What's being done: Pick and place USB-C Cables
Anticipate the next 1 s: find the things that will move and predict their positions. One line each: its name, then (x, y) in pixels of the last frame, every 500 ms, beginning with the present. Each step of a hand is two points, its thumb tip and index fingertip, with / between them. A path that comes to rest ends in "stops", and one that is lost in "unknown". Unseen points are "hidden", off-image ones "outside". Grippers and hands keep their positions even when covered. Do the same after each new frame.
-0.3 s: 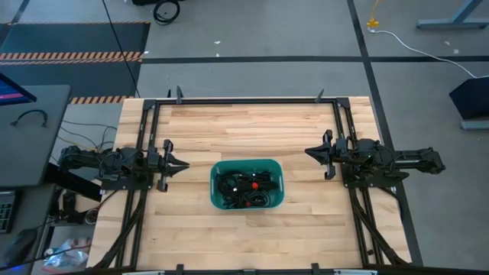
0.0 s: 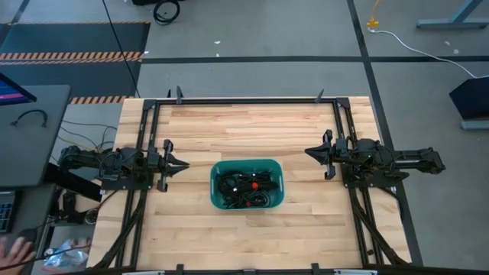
human hand: (0, 261)/(3, 238) (0, 259)/(13, 239) (0, 259)/(12, 240)

